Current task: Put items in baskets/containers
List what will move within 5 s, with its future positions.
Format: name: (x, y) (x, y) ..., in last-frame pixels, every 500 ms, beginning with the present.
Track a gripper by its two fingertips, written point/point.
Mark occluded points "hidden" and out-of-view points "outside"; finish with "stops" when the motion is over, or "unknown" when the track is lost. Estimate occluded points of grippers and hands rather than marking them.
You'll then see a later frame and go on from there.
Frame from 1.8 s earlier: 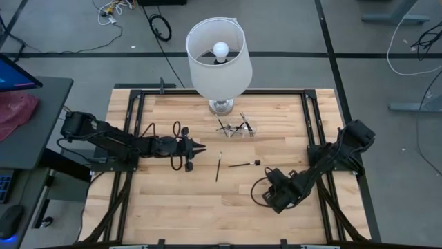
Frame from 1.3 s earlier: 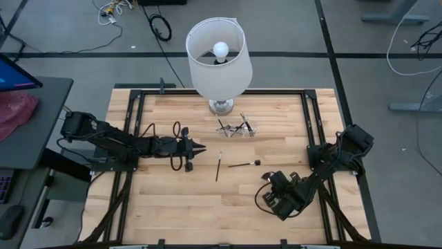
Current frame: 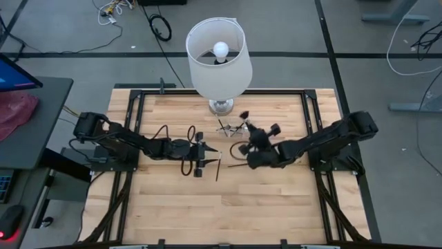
large fluffy makeup brush: (249, 126) (244, 125) (238, 125) (230, 126) (227, 127) (234, 120) (233, 122) (233, 122) (233, 122) hidden hidden
robot's right gripper: (249, 126)/(249, 126) (243, 126)/(243, 126) (239, 124)/(239, 123) (228, 124)/(228, 123) (227, 125)/(228, 122) (226, 128)/(228, 122) (230, 122)/(233, 117) (225, 117)/(229, 111) (224, 118)/(229, 112) (227, 119)/(229, 116) (226, 122)/(226, 121)

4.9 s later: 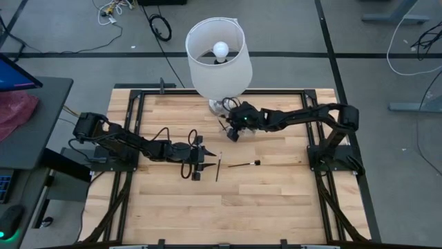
large fluffy makeup brush: hidden (245, 121) (243, 123) (241, 123) (237, 122) stops
robot's left gripper: (216, 156)/(216, 164) (216, 159)/(215, 166) (216, 161)/(215, 169) (217, 160)/(217, 168) (217, 158)/(217, 166) (217, 158)/(217, 165) (217, 158)/(217, 165) (218, 157)/(218, 165) (217, 155)/(218, 161) (223, 156)/(226, 162) (221, 154)/(225, 160)
robot's right gripper: (227, 121)/(227, 120) (228, 117)/(228, 116) (239, 121)/(239, 121) (237, 119)/(238, 118) (235, 123)/(238, 118) (234, 136)/(238, 128) (239, 171)/(239, 162) stops

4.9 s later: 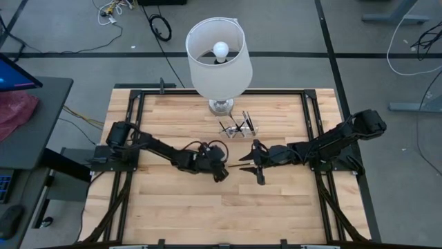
robot's left gripper: (222, 155)/(226, 160) (215, 152)/(220, 157) (215, 156)/(220, 160) (216, 165)/(217, 165) (215, 168)/(216, 169) (222, 174)/(222, 175) (223, 177)/(223, 177) (225, 176)/(225, 177) (225, 176)/(225, 177) (217, 174)/(218, 179) (210, 170)/(212, 177)
robot's right gripper: (239, 169)/(239, 161) (240, 169)/(240, 161) (240, 169)/(240, 161) (240, 169)/(240, 161) (236, 170)/(236, 162) (226, 172)/(226, 164) (229, 178)/(227, 170) (227, 177)/(226, 171) stops

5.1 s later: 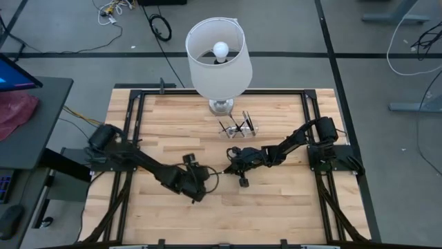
thin makeup brush: (213, 175) (213, 175) (212, 175) (212, 174) (212, 174) (213, 172) (213, 167) (213, 160) (215, 160) stops
robot's left gripper: (204, 167)/(206, 174) (195, 169)/(197, 175) (206, 173)/(206, 178) (211, 170)/(213, 178) (209, 172)/(210, 174) (210, 174)/(210, 174) (212, 165)/(212, 166) (213, 160)/(213, 161) (213, 161)/(213, 162) stops
robot's right gripper: (227, 174)/(227, 174) (225, 175)/(225, 174) (224, 172)/(224, 172) (225, 172)/(225, 172) (224, 171)/(224, 171) (221, 165)/(221, 164) (224, 170)/(224, 166) (217, 167)/(217, 162) (216, 163)/(216, 157) (217, 165)/(216, 159) (217, 163)/(216, 162)

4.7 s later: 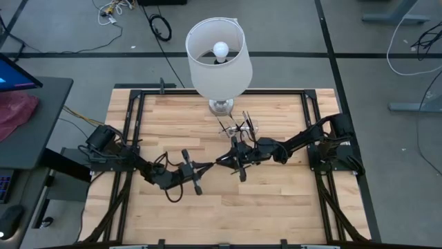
thin makeup brush: (215, 163) (215, 163) (218, 150) (221, 137) (224, 126) stops
flat-headed makeup brush: (246, 167) (246, 167) (246, 167) (246, 167) (246, 167) (246, 167) (246, 167) (246, 167) (245, 166) (240, 167) (230, 168)
robot's left gripper: (213, 163)/(213, 164) (212, 163)/(213, 165) (203, 150)/(208, 157) (198, 139)/(205, 146) (199, 139)/(206, 146) (217, 159)/(219, 169) (236, 164)/(239, 172) (242, 165)/(244, 171) (242, 168)/(242, 169) (241, 168)/(241, 169) (229, 164)/(229, 164)
robot's right gripper: (217, 164)/(216, 161) (217, 163)/(216, 162) (221, 145)/(221, 144) (230, 121)/(230, 120) (228, 127)/(230, 124) (231, 136)/(234, 128) (239, 152)/(241, 144) (239, 152)/(241, 145) (242, 162)/(244, 154) (255, 189)/(257, 182) (250, 178)/(254, 171)

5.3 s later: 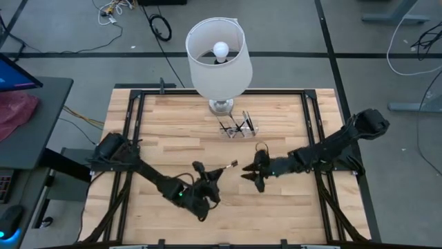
flat-headed makeup brush: (224, 169) (231, 171) (239, 172) (246, 174) (251, 175) (250, 175) (248, 173) (244, 170) stops
robot's left gripper: (222, 168)/(222, 168) (222, 171)/(222, 171) (226, 165)/(226, 165) (227, 165)/(227, 165) (218, 163)/(218, 163) (215, 163)/(215, 164) (215, 165)/(215, 165) (219, 167)/(219, 167) (231, 168)/(232, 175) stops
robot's right gripper: (241, 176)/(243, 170) (240, 168)/(239, 162) (239, 166)/(238, 161) (240, 167)/(239, 163) (245, 166)/(245, 164) (252, 176)/(250, 169) (250, 176)/(248, 171) (245, 172)/(245, 171) (239, 169)/(239, 169) (239, 169)/(239, 169) (242, 170)/(241, 166)

